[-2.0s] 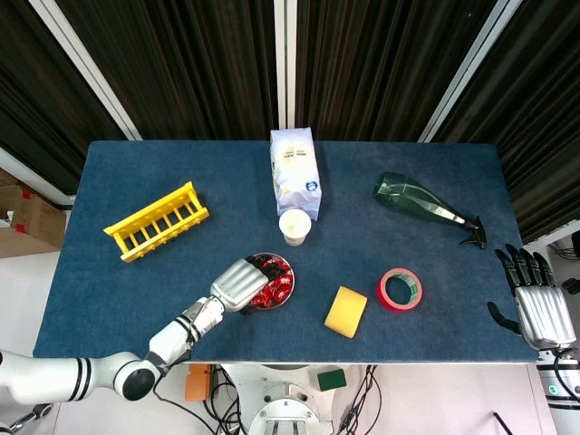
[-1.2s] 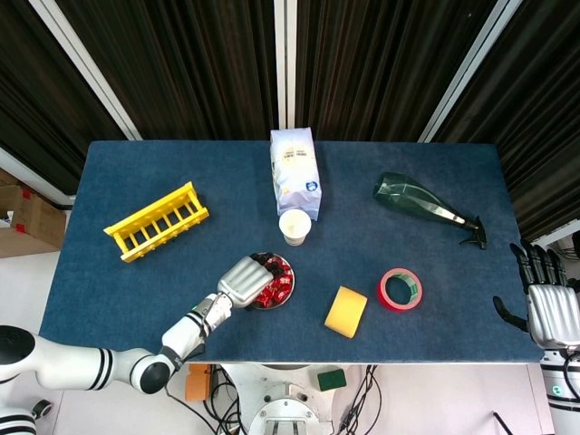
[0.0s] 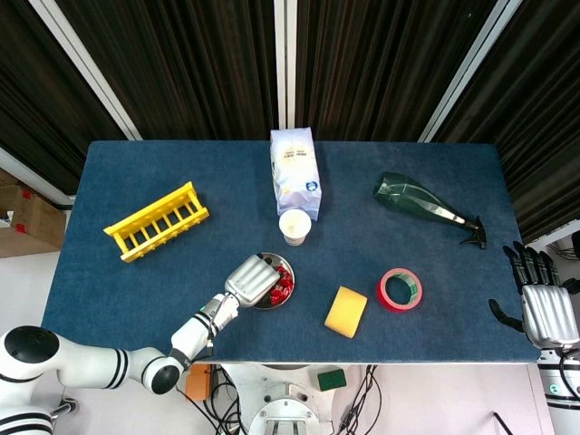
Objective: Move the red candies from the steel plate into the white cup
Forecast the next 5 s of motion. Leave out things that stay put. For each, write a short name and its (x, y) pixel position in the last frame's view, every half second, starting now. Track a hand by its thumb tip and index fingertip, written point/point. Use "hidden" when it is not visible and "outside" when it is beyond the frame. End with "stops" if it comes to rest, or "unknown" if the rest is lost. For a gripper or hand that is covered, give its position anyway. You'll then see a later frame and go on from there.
red wrapped candy: (277, 275) hidden hidden hidden (310, 232) (315, 219) (312, 223) (304, 222) hidden (295, 232) (295, 232)
left robot hand: (267, 295)/(275, 280) (275, 291)/(284, 280) (280, 285)/(292, 271) (288, 254)/(296, 242) (307, 237)/(318, 221) (314, 226)/(322, 209) (310, 228)/(319, 212) (302, 228)/(310, 213) (302, 229)/(312, 208) (302, 233)/(320, 198) (268, 260)/(285, 227)

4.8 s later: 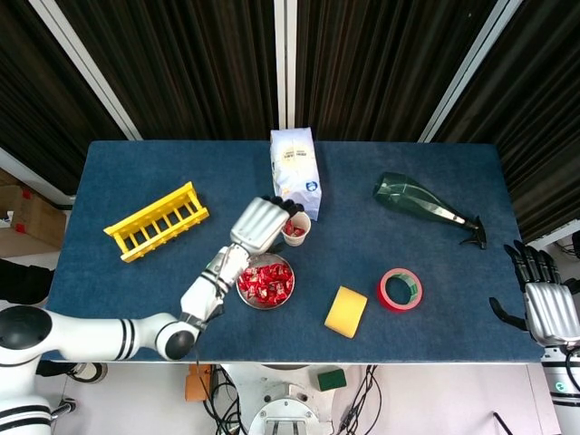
red wrapped candy: (252, 274) (252, 274) (252, 274) (252, 274) (253, 277) (254, 282) (254, 283) (266, 264) (292, 239) (301, 229) (299, 229)
left robot hand: (282, 241)/(302, 208) (247, 288)/(259, 254) (239, 302)/(248, 272) (246, 299)/(255, 272) (249, 297)/(258, 274) (251, 295)/(259, 277) (252, 292)/(259, 276) (263, 271)/(270, 255) (288, 245)/(294, 229) (295, 235)/(305, 211) (283, 249)/(295, 224)

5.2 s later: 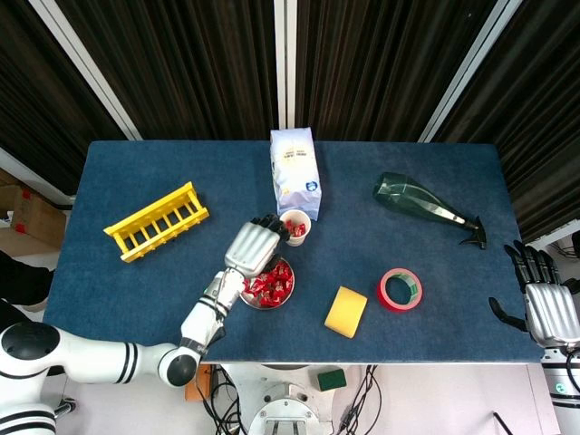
red wrapped candy: (256, 288) (256, 288) (256, 288) (257, 288) (259, 288) (263, 283) (272, 267) (286, 239) (293, 228) stops
left robot hand: (276, 259)/(288, 237) (245, 297)/(255, 275) (249, 298)/(258, 276) (253, 297)/(261, 276) (256, 295)/(264, 278) (258, 291)/(267, 272) (267, 275)/(275, 257) (281, 248)/(288, 230) (288, 236)/(299, 210) (281, 246)/(299, 212) (261, 277)/(278, 244)

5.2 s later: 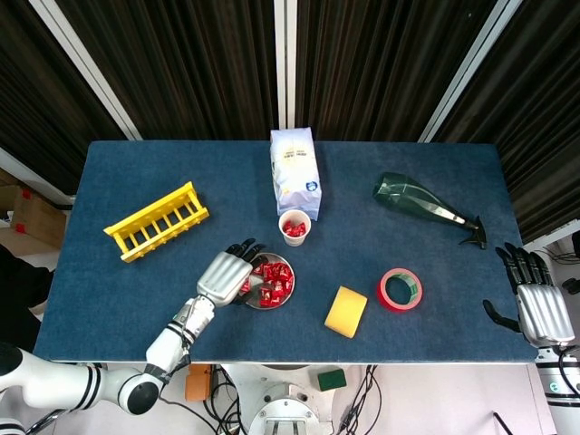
red wrapped candy: (267, 272) (267, 272) (267, 274) (266, 278) (266, 281) (264, 281) (269, 259) (280, 228) (294, 221) (300, 226) (300, 226)
left robot hand: (250, 294)/(266, 261) (251, 291)/(260, 265) (257, 288)/(265, 265) (258, 286)/(266, 268) (259, 286)/(264, 271) (258, 284)/(261, 269) (262, 262)/(266, 246) (273, 231)/(276, 216) (287, 226)/(292, 206) (285, 232)/(297, 200) (266, 267)/(279, 242)

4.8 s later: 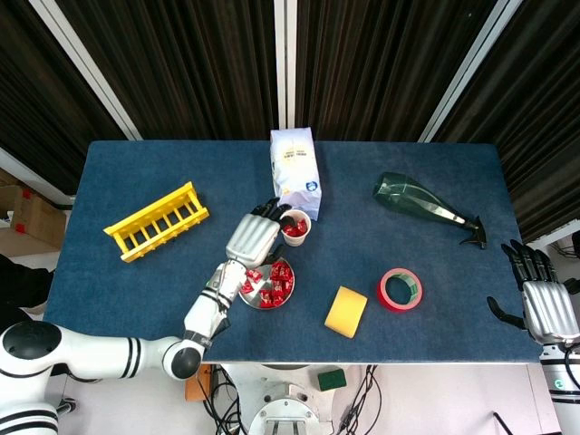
red wrapped candy: (246, 285) (246, 285) (246, 285) (247, 287) (250, 289) (252, 287) (263, 269) (285, 243) (293, 228) (292, 225) (290, 223)
left robot hand: (280, 249)/(294, 222) (246, 295)/(256, 271) (232, 296)/(243, 270) (239, 295)/(251, 272) (248, 295)/(257, 277) (256, 294)/(262, 278) (260, 276)/(268, 259) (281, 250)/(288, 234) (289, 236)/(298, 216) (284, 240)/(298, 211) (260, 276)/(273, 248)

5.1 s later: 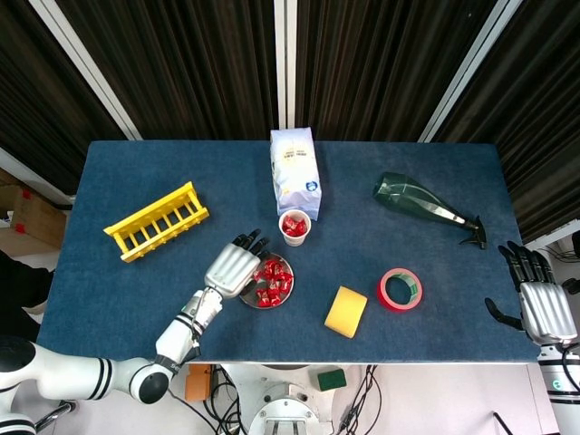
red wrapped candy: (256, 275) (254, 274) (253, 274) (252, 277) (256, 271) (273, 236) (289, 222) stops
left robot hand: (255, 283)/(268, 256) (244, 284)/(257, 259) (244, 283)/(256, 261) (247, 283)/(256, 266) (250, 276)/(259, 259) (266, 242)/(274, 225) (282, 229)/(290, 208) (283, 236)/(297, 210) (271, 275)/(286, 247) (265, 305)/(280, 278) (266, 316)/(283, 289)

